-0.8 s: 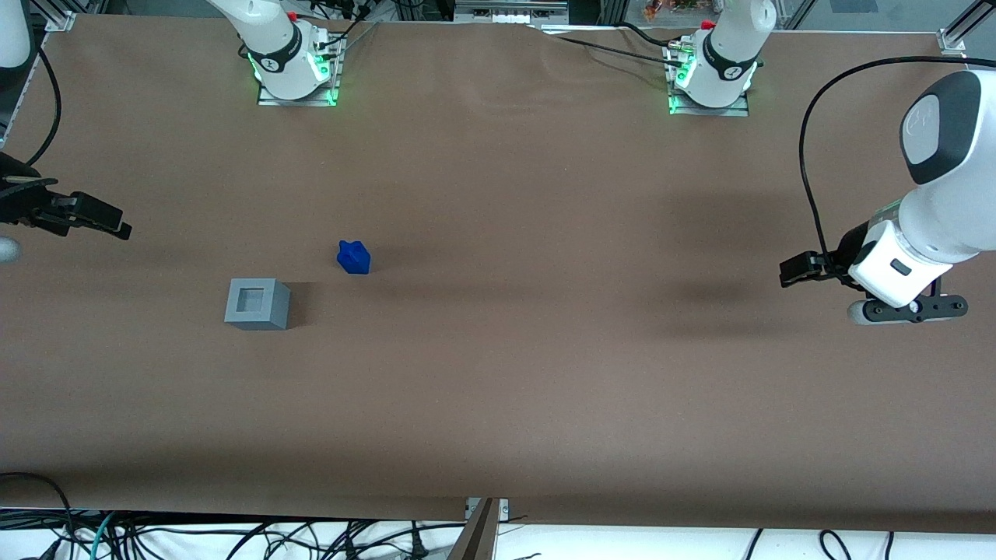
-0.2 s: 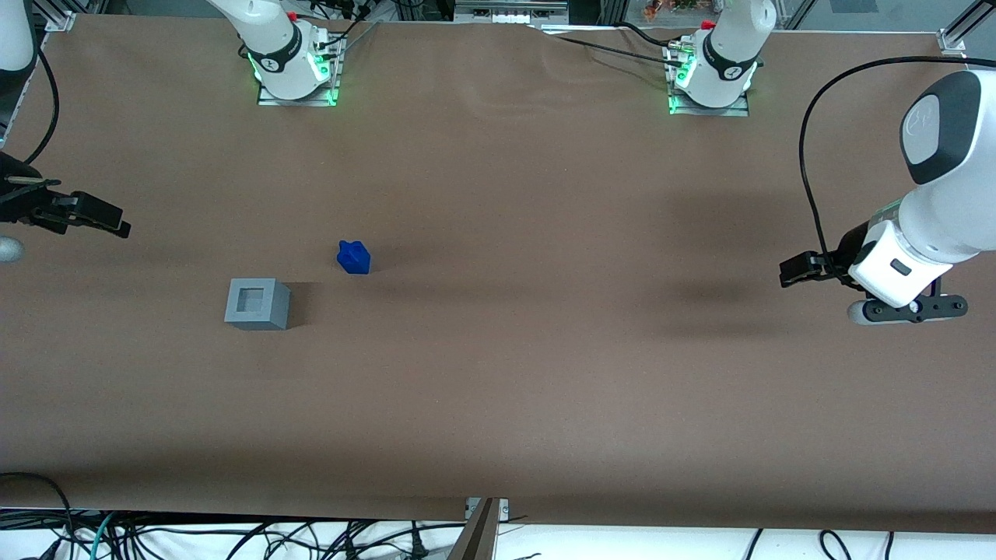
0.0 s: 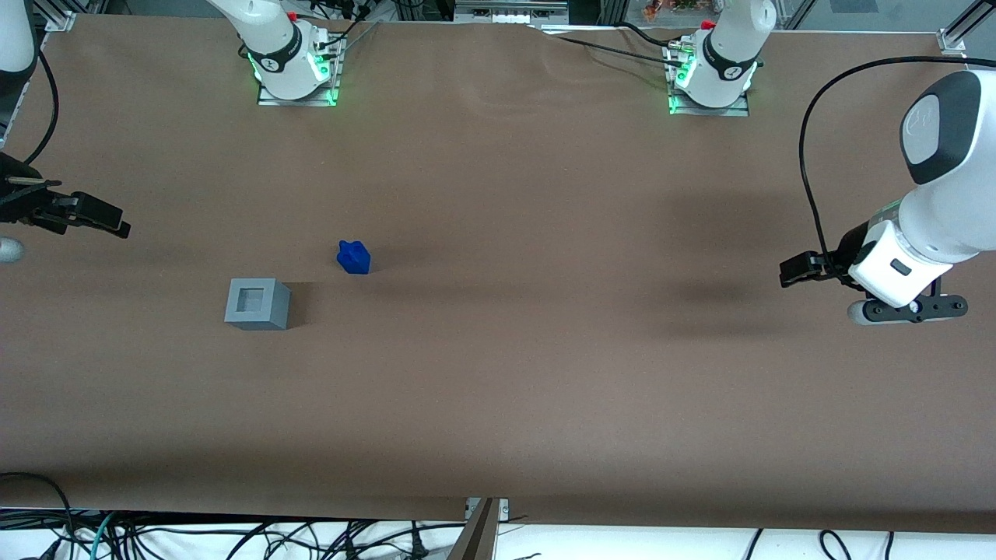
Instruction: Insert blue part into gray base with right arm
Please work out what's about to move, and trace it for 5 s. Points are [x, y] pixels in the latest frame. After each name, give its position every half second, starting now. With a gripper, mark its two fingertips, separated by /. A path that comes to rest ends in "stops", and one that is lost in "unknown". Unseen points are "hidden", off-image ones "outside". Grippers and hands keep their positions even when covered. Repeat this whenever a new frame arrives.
blue part: [353, 257] [353, 257] [353, 257] [353, 257] [353, 257] [353, 257] [353, 257] [353, 257] [313, 267] [264, 281] [234, 290]
gripper: [70, 230]/[126, 233] [70, 229]/[127, 232] [72, 229]/[129, 232] [137, 242]/[192, 243] [287, 266]/[331, 271] [317, 258]/[356, 265] [329, 257]/[367, 264] [336, 255]/[369, 261] [343, 257]/[363, 260] [260, 280]/[284, 284] [218, 288]/[243, 288]

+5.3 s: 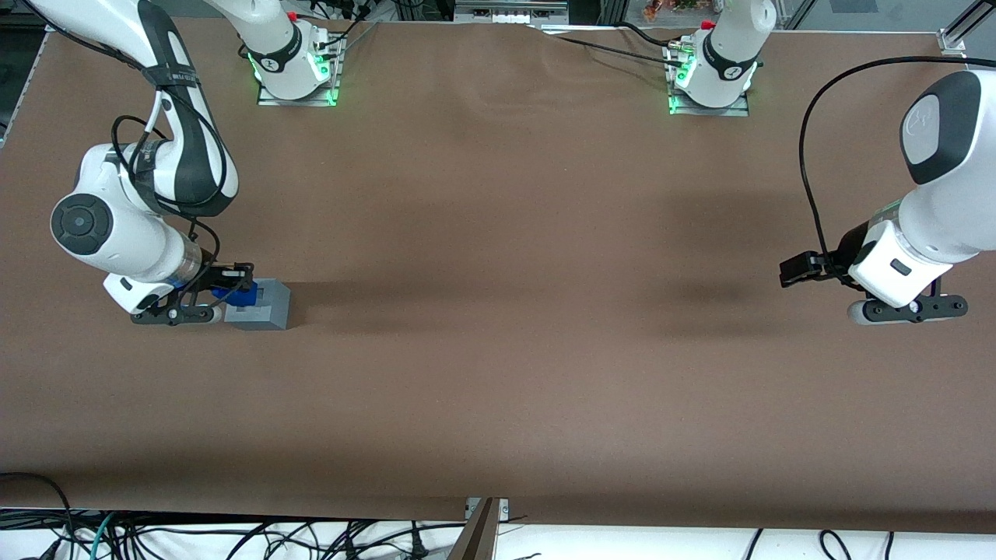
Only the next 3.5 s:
gripper: [221, 289]/[246, 288] [221, 292]/[245, 291] [224, 293]/[248, 292] [225, 294]/[249, 293] [227, 295]/[251, 294] [229, 296]/[252, 296] [229, 298]/[255, 298] [195, 297]/[243, 298]

